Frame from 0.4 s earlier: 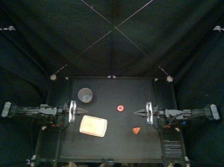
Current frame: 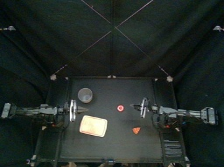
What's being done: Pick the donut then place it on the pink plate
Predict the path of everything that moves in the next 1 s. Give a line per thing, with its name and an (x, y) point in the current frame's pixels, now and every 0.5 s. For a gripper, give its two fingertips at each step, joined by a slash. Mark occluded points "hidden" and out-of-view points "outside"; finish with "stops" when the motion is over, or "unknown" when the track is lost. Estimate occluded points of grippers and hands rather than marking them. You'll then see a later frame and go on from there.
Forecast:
right gripper: (130, 106)/(130, 105) (127, 108)/(127, 101) (121, 110)/(124, 103)

